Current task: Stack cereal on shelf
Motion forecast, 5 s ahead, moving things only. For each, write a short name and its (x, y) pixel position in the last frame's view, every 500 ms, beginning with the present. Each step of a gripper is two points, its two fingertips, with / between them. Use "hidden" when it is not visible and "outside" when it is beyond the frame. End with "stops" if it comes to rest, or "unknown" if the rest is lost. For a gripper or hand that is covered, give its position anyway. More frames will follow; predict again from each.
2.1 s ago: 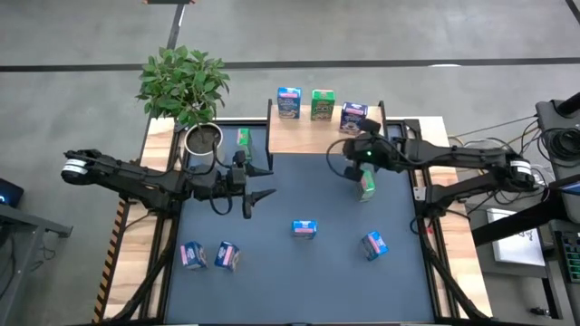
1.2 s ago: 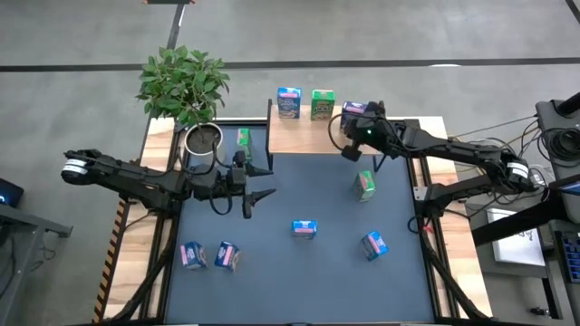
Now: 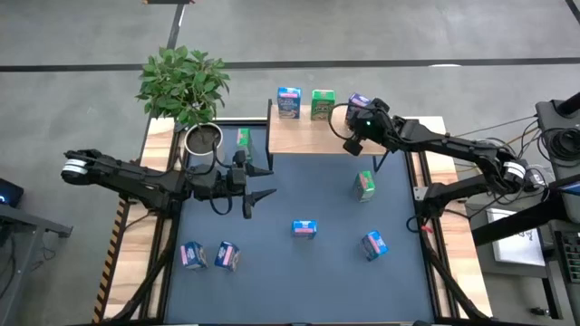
robot's right gripper: (351, 120)/(351, 120) (357, 120)/(357, 120) (365, 119)/(365, 119) (366, 115)/(366, 115) (361, 114)/(361, 114) (359, 111)/(359, 111) (350, 130)/(350, 130) (368, 174)/(368, 174) (363, 182)/(372, 175) (358, 186)/(369, 177) (359, 187)/(367, 180)

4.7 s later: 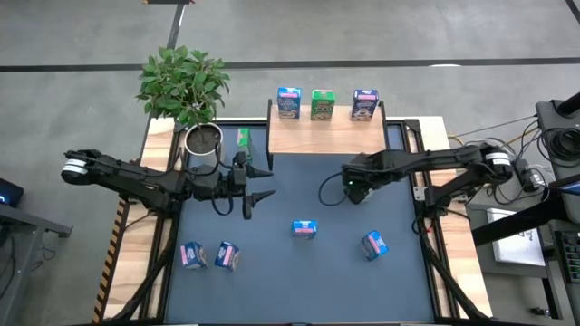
green cereal box: (363, 187) (362, 189) (355, 190) (332, 162) hidden hidden hidden hidden (325, 124) stops
robot's right gripper: (358, 187)/(368, 178) (360, 186)/(366, 180) (356, 184)/(361, 179) (338, 158)/(342, 151) (332, 130)/(332, 121) (327, 123)/(328, 113) (328, 122)/(329, 108) (350, 131)/(350, 126) (343, 122)/(343, 122) (339, 115)/(339, 115) (339, 118)/(339, 117)

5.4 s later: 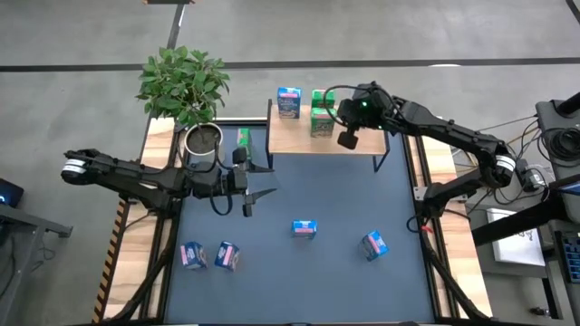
blue cereal box: (304, 230) (304, 230) (304, 230) (304, 230) (304, 230) (304, 230) (304, 230) (302, 225) (296, 194) (291, 141) (289, 131)
robot's left gripper: (275, 172)/(277, 188) (275, 172)/(277, 188) (277, 174)/(278, 190) (280, 190)/(280, 205) (295, 219)/(294, 236) (302, 216)/(302, 236) (302, 220)/(301, 233) (302, 222)/(301, 231) (293, 185)/(291, 195) (289, 128)/(288, 139) (287, 116)/(288, 126)
robot's right gripper: (337, 114)/(337, 114) (344, 120)/(344, 120) (334, 167)/(334, 167) (333, 208)/(333, 208) stops

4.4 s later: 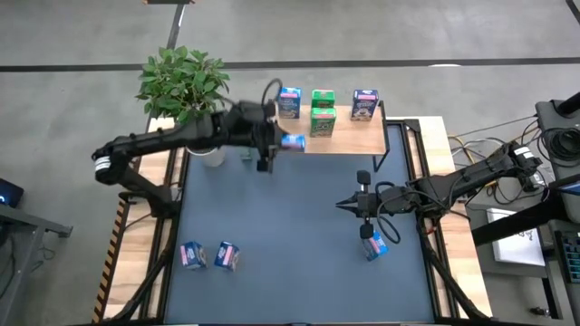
blue cereal box: (291, 143) (290, 133) (288, 122) stops
robot's left gripper: (290, 136)/(289, 146) (287, 118)/(287, 127) (286, 114)/(287, 124) (285, 110)/(287, 123) (287, 102)/(289, 115) (290, 103)/(291, 106) (291, 105)/(291, 106) (289, 113)/(289, 114) (283, 125)/(283, 126) stops

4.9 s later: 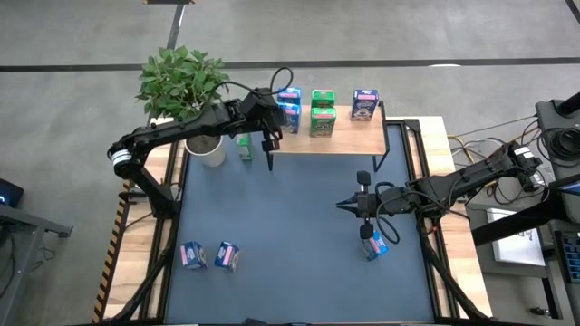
robot's left gripper: (281, 119)/(282, 120) (296, 126)/(296, 127) (298, 120)/(298, 121) (297, 116)/(298, 117) (298, 115)/(298, 116) (299, 118)/(300, 118) (297, 166)/(297, 168) (287, 181)/(287, 183) stops
robot's right gripper: (336, 206)/(336, 206) (336, 206)/(336, 206) (336, 206)/(336, 206) (336, 206)/(336, 206) (336, 206)/(336, 206) (336, 206)/(336, 206) (341, 220)/(341, 219) (377, 252)/(377, 251) (375, 253)/(383, 245) (372, 249)/(384, 239) (370, 246)/(374, 241)

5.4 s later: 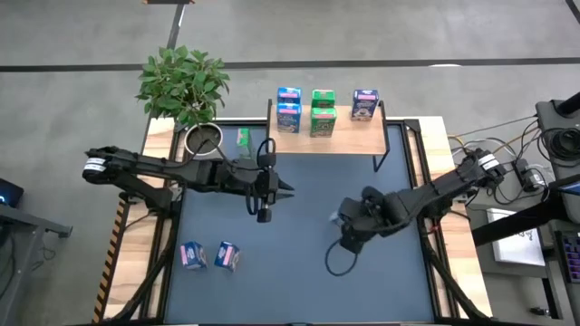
blue cereal box: (343, 221) (310, 208) (301, 204) (301, 204) (301, 204) (300, 179) (291, 139) (288, 137) (286, 136) (297, 155) (294, 164)
robot's left gripper: (293, 191)/(293, 195) (298, 193)/(297, 211) (300, 197)/(298, 216) (298, 198)/(297, 210) (300, 201)/(299, 210) (290, 168)/(292, 177) (283, 139)/(286, 147) (281, 134)/(285, 143) (280, 131)/(284, 139) (290, 161)/(289, 171) (290, 159)/(288, 169)
robot's right gripper: (346, 224)/(349, 218) (318, 211)/(317, 204) (311, 208)/(310, 201) (308, 208)/(308, 200) (307, 208)/(306, 192) (324, 193)/(323, 175) (334, 193)/(334, 176) (332, 196)/(331, 179) (331, 196)/(331, 179) (320, 182)/(323, 165) (310, 171)/(313, 154)

